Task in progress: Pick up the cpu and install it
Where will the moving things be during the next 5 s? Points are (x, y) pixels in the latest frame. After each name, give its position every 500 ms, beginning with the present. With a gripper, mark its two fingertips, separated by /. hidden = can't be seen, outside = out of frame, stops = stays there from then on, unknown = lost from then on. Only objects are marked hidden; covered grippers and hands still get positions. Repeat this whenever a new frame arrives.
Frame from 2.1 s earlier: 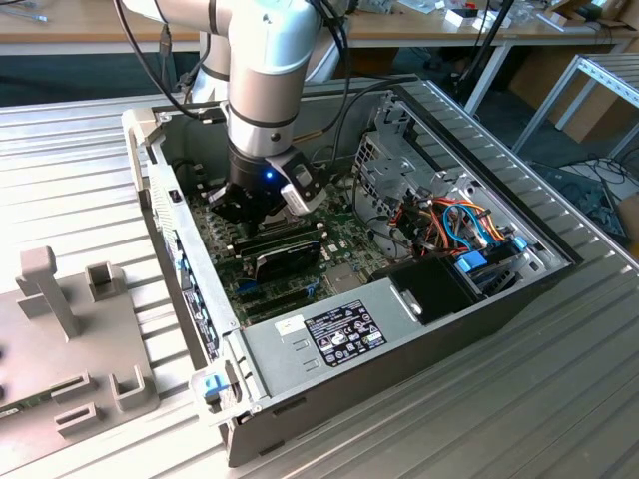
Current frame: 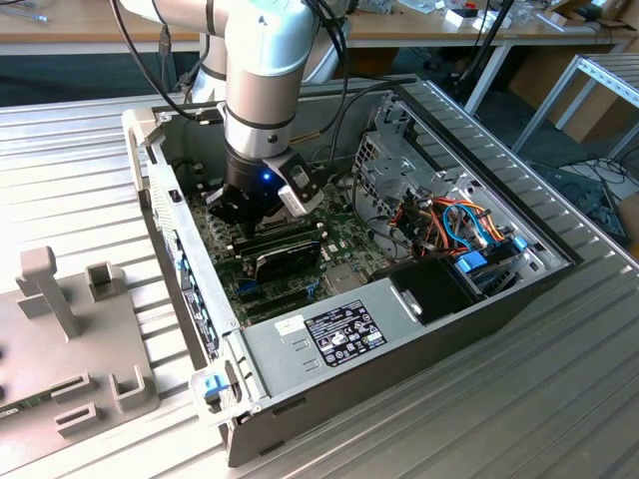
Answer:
gripper: (250, 230)/(250, 231) (250, 230)/(250, 230) (251, 229)/(250, 229) (251, 228)/(250, 228) (251, 227)/(250, 227) (251, 227)/(250, 227) (251, 220)/(251, 220) (252, 215)/(252, 215) (252, 215)/(252, 215) (258, 214)/(258, 214) (268, 211)/(267, 211)

